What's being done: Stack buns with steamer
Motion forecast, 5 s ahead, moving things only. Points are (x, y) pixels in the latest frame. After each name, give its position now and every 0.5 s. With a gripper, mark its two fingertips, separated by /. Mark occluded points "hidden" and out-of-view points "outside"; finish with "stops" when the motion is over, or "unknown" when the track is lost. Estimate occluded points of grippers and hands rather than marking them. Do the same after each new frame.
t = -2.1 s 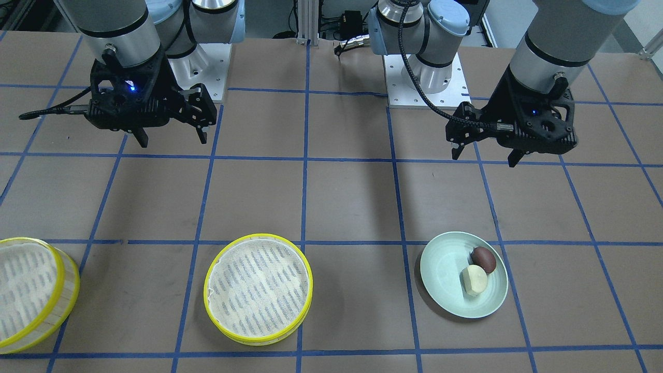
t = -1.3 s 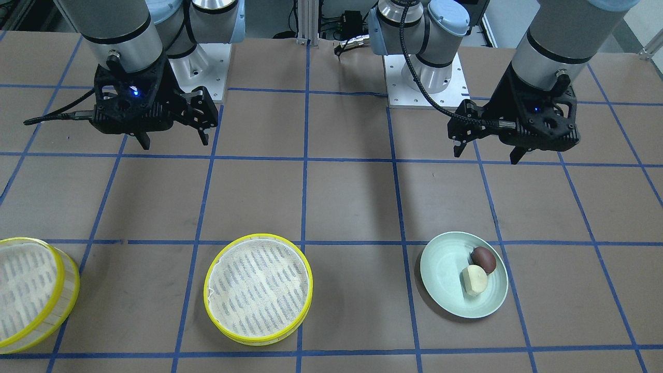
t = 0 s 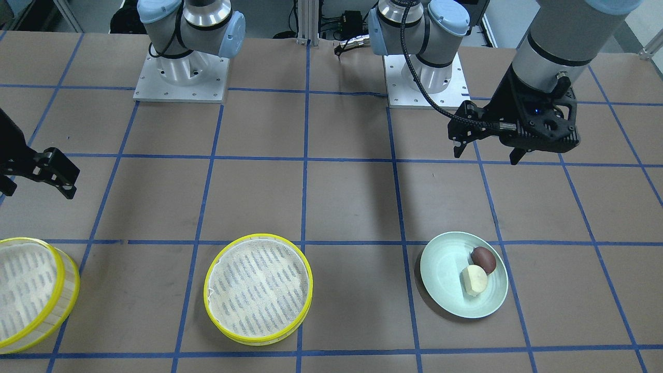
yellow-rimmed steamer tray: (24, 294) (24, 294) (24, 294) (24, 294) (24, 294) (24, 294) (24, 294) (23, 294) (20, 290) (15, 287) (8, 283)
robot's left gripper: (506, 163)/(457, 156) (506, 163)/(457, 156) (507, 168)/(458, 162) (514, 213)/(469, 207) (516, 246)/(473, 240) (506, 279)/(467, 274) (493, 299)/(457, 294) (483, 307)/(469, 305) (487, 311)/(485, 311) (440, 317)/(438, 317) (337, 325)/(335, 325)
robot's right gripper: (71, 195)/(16, 192) (33, 221)/outside (2, 239)/outside outside outside outside outside outside outside outside outside

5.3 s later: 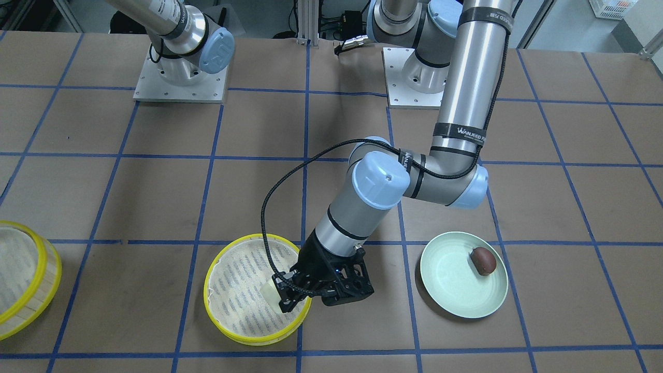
brown bun: (484, 260) (484, 260) (484, 260) (484, 260) (484, 260) (484, 260) (483, 260) (481, 261) (485, 264) (492, 267) (495, 269)
yellow-rimmed steamer tray: (3, 281) (27, 279) (50, 278) (117, 277) (196, 275) (228, 271) (249, 271) (250, 278) stops
robot's left gripper: (281, 317)/(279, 317) (272, 308)/(252, 311) (317, 305)/(277, 313) (419, 287)/(380, 295) (514, 256)/(472, 261) (509, 264)/(470, 267) (495, 273)/(461, 276) (481, 277)/(468, 278) (485, 280)/(480, 280) (498, 284)/(493, 285) (497, 286)/(493, 287)
robot's right gripper: outside outside outside (43, 271)/(37, 271) (142, 265)/(138, 265) (193, 254)/(189, 253) (199, 258)/(195, 258) (200, 268)/(196, 267) stops

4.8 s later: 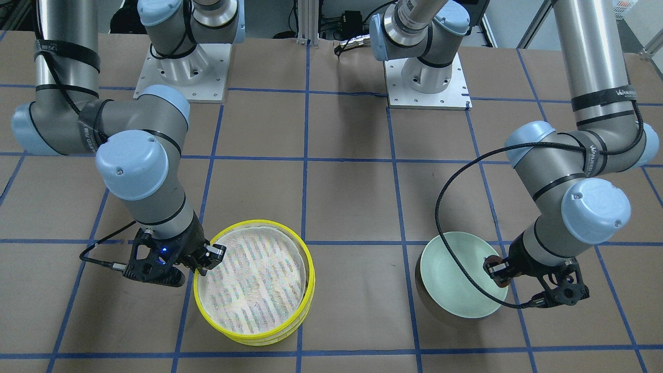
brown bun: (496, 269) (494, 269) (495, 269) (494, 267) (490, 263) (444, 267) (386, 273) (317, 273) (270, 277) (261, 288) (251, 299)
robot's left gripper: (497, 285)/(494, 286) (496, 286)/(493, 287) (497, 285)/(494, 286) (498, 282)/(495, 283) (497, 276)/(494, 277) (472, 269)/(469, 271) (405, 279)/(403, 281) (314, 284)/(311, 286) (269, 284)/(265, 286) (263, 264)/(238, 278) (324, 264)/(288, 275)
robot's right gripper: (206, 269)/(202, 269) (204, 270)/(200, 269) (204, 270)/(200, 269) (211, 271)/(194, 268) (220, 267)/(178, 261) (207, 201)/(159, 195) (196, 112)/(145, 106) (185, 104)/(131, 96) (183, 120)/(128, 112) (186, 129)/(131, 121) (187, 127)/(132, 122)

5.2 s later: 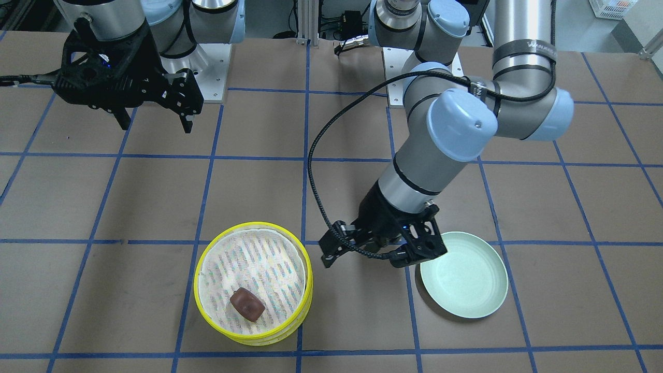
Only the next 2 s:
robot's left gripper: (364, 257)/(326, 265) (481, 215)/(437, 219) (528, 172)/(484, 177) (522, 173)/(478, 175) (502, 161)/(454, 160)

